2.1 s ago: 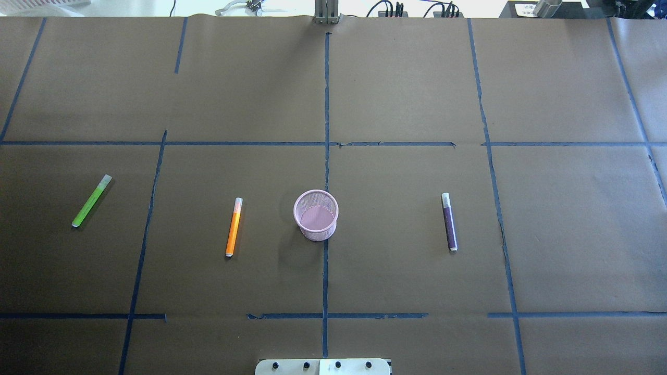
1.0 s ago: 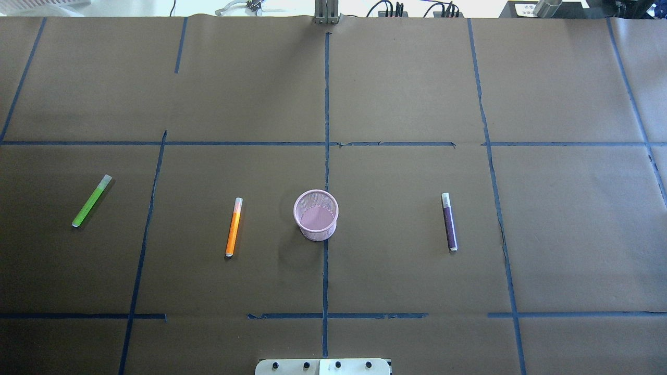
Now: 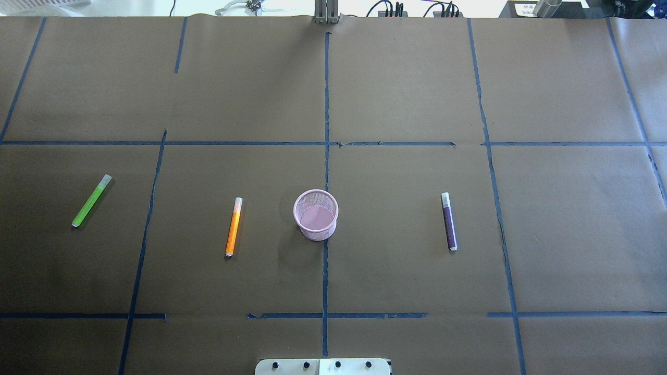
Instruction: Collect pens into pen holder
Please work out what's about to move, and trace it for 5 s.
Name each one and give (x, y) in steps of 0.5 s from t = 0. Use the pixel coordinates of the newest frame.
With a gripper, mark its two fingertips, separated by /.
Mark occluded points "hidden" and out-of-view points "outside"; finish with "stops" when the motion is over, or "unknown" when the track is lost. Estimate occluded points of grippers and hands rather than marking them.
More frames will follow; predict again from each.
green pen: (92, 201) (92, 201) (92, 201) (92, 201) (92, 201) (92, 201) (91, 200) (90, 200) (94, 197) (160, 167) (233, 162)
robot's left gripper: outside (3, 171)/(31, 187) (49, 179)/(76, 196) (74, 181)/(100, 199) (82, 188)/(102, 202) (87, 192)/(100, 202) (89, 194)/(99, 202) (89, 197)/(96, 202) (95, 195)/(99, 198) (138, 161)/(144, 164) (226, 156)/(233, 159)

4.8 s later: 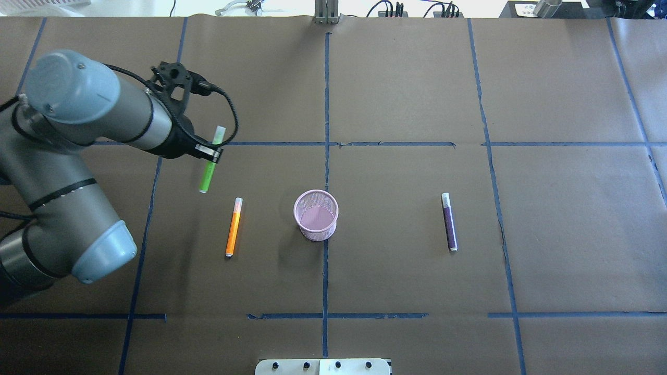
green pen: (213, 159) (272, 166) (308, 186) (315, 187) (319, 207) stops
robot's left gripper: (195, 155)/(202, 158) (269, 161)/(277, 163) (305, 180)/(313, 182) (312, 184)/(321, 186) (305, 182)/(328, 188) (271, 160)/(311, 168) (241, 154)/(282, 160) stops

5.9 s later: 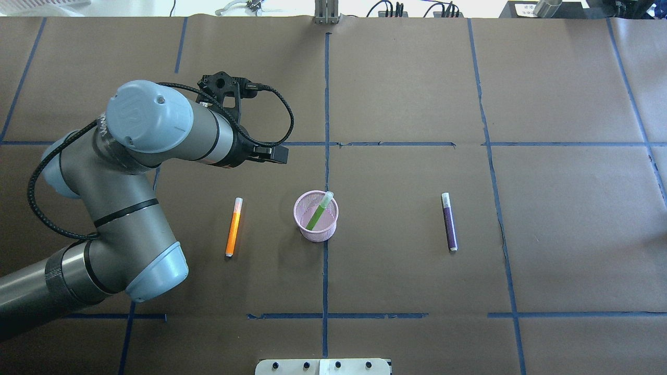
yellow pen: hidden hidden hidden (606, 160) (505, 143) (385, 162) (342, 178) (328, 187) (317, 193) hidden (317, 209)
robot's left gripper: (239, 154)/(280, 159) (239, 154)/(280, 159) (239, 154)/(280, 159) (231, 155)/(272, 160) (207, 163)/(247, 170) (201, 168)/(240, 175) (201, 169)/(240, 177) (202, 170)/(241, 177) (202, 170)/(241, 178) (204, 171)/(243, 179) (206, 188)/(244, 196)
robot's right gripper: outside outside outside (602, 157)/(608, 156) (470, 138)/(476, 138) (370, 157)/(378, 156) (334, 175)/(342, 175) (313, 182)/(321, 183) (313, 185)/(323, 186) (297, 183)/(334, 184) (315, 157)/(358, 159)

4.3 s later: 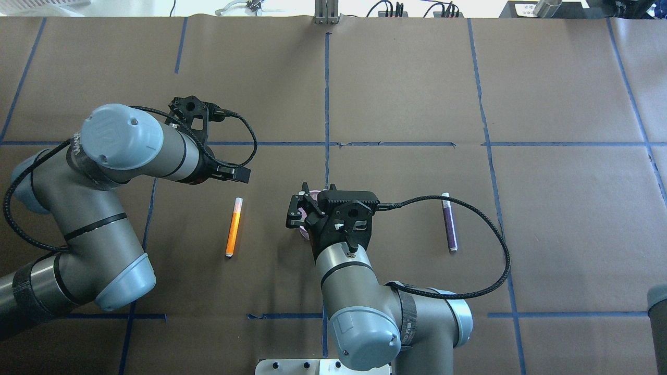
orange pen: (235, 227) (235, 227) (235, 227) (235, 227) (235, 227) (235, 227) (233, 226) (232, 225) (242, 205) (271, 170) (304, 169)
robot's left gripper: (203, 171)/(242, 178) (205, 178)/(244, 186) (206, 206)/(244, 215) (209, 217)/(244, 227) (218, 217)/(247, 225) (222, 219)/(243, 225) (224, 221)/(240, 225) (227, 222)/(239, 225) (240, 205)/(247, 206) (263, 154)/(271, 155) (302, 162)/(310, 163)
robot's right gripper: (305, 186)/(330, 186) (299, 169)/(342, 170) (351, 137)/(391, 141) (412, 116)/(450, 121) (460, 111)/(497, 116) (467, 112)/(503, 118) (467, 112)/(503, 118) (468, 112)/(504, 117) (474, 107)/(511, 113) stops

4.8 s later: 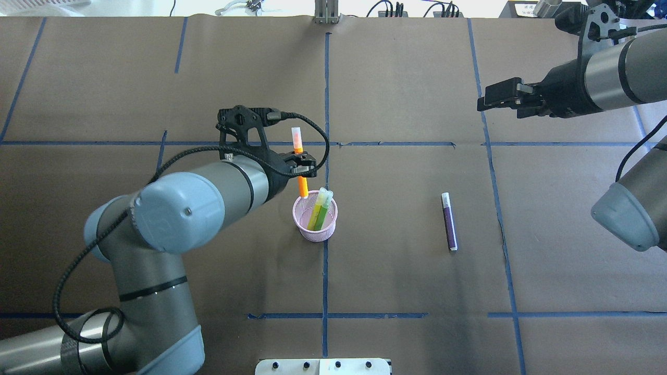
orange pen: (300, 162) (310, 182) (311, 184) (311, 192) (311, 200) (312, 207) stops
robot's left gripper: (291, 152)/(299, 152) (307, 174)/(315, 175) (307, 178)/(316, 178) (300, 177)/(325, 178) (290, 164)/(321, 165) (232, 146)/(261, 147) (197, 142)/(225, 144) stops
robot's right gripper: (479, 106)/(515, 113) (479, 107)/(515, 113) (479, 107)/(516, 114) (477, 110)/(515, 117) (462, 144)/(502, 148) (450, 190)/(490, 187) (441, 207)/(478, 203) (427, 215)/(461, 213) (431, 218)/(457, 217) stops

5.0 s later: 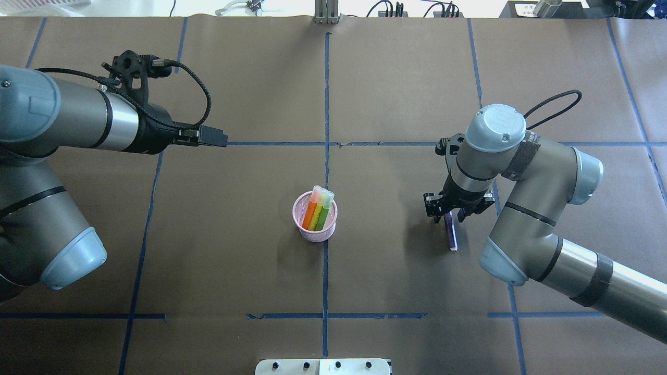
purple pen: (449, 222) (449, 222) (449, 221) (411, 206) (370, 191) (337, 178) hidden hidden hidden hidden (318, 211)
robot's left gripper: (192, 140)/(225, 142) (192, 140)/(225, 142) (192, 139)/(226, 142) (191, 139)/(226, 142) (191, 140)/(225, 142) (190, 140)/(224, 142) (189, 140)/(224, 143) (189, 141)/(224, 143) (171, 151)/(205, 157) (101, 168)/(137, 184) (9, 154)/(43, 172)
robot's right gripper: (435, 220)/(459, 219) (438, 221)/(458, 220) (442, 219)/(449, 219) (425, 211)/(433, 211) (363, 186)/(371, 186) (320, 174)/(328, 175) (318, 184)/(327, 184) (313, 191)/(332, 191) (316, 193)/(359, 192) (406, 174)/(446, 170) (530, 151)/(567, 143)

